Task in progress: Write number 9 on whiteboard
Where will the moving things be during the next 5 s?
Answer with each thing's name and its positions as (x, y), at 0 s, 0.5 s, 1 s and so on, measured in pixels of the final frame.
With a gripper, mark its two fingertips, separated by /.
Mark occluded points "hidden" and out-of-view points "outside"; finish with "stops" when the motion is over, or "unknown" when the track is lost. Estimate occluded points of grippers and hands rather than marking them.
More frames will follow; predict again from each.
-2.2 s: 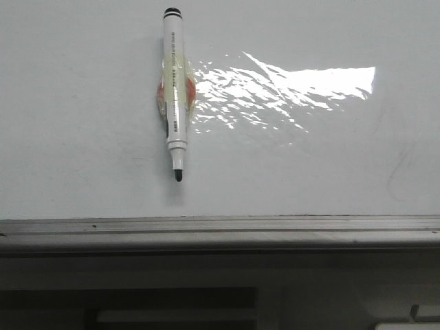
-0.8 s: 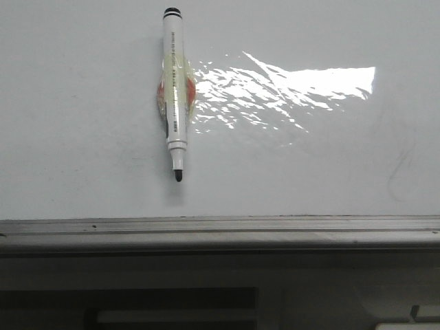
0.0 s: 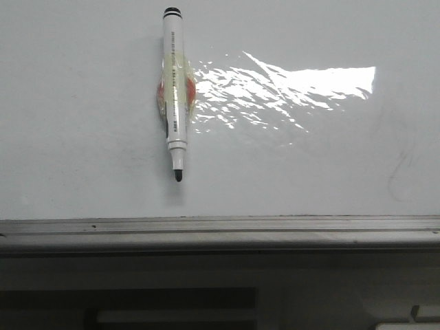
white marker with red magnet: (175, 91) (175, 91) (175, 91) (175, 91) (175, 91) (175, 91) (175, 91) (175, 91) (180, 91) (178, 99) (170, 127)
left gripper: outside outside outside (119, 129)/(86, 135) (173, 117)/(126, 128) (191, 129)/(145, 139) (202, 139)/(153, 147) (217, 140)/(159, 148) (214, 139)/(174, 145) (189, 155)/(172, 153) (162, 202)/(143, 188)

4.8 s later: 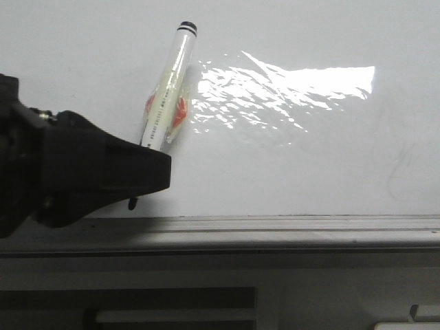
white marker with red magnet: (164, 111) (179, 143) (189, 159) (189, 167) (198, 137) (251, 30) (248, 8) (203, 34) (238, 13) (191, 62) (178, 102)
left gripper: (170, 172)/(153, 166) (156, 230)/(134, 205) (151, 255)/(129, 216) (149, 266)/(127, 223) (120, 237)/(102, 178) outside outside outside outside (75, 138)/(52, 95) (159, 190)/(125, 148)
right gripper: outside outside (247, 76)/(274, 77) (212, 135)/(238, 133) (216, 117)/(239, 117) outside outside (195, 19)/(221, 26) outside (188, 36)/(222, 46) (187, 54)/(224, 65)

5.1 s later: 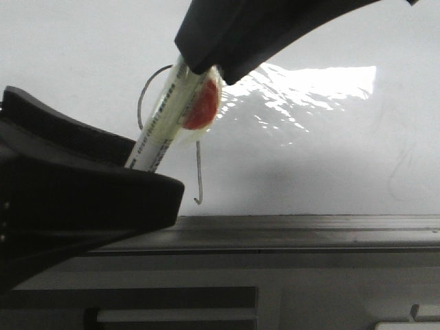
white marker with red magnet: (177, 110) (178, 110) (117, 86) (95, 108) (90, 122) stops
left gripper: (180, 203)/(143, 162) (175, 180)/(148, 161) (129, 136)/(105, 135) (110, 149)/(88, 149) (114, 149)/(85, 157) (101, 108)/(65, 135) outside outside outside outside outside
right gripper: (187, 58)/(224, 70) (187, 54)/(224, 67) (157, 51)/(249, 85) (156, 58)/(259, 95) (170, 67)/(256, 97) (210, 36)/(267, 52) outside outside outside outside outside

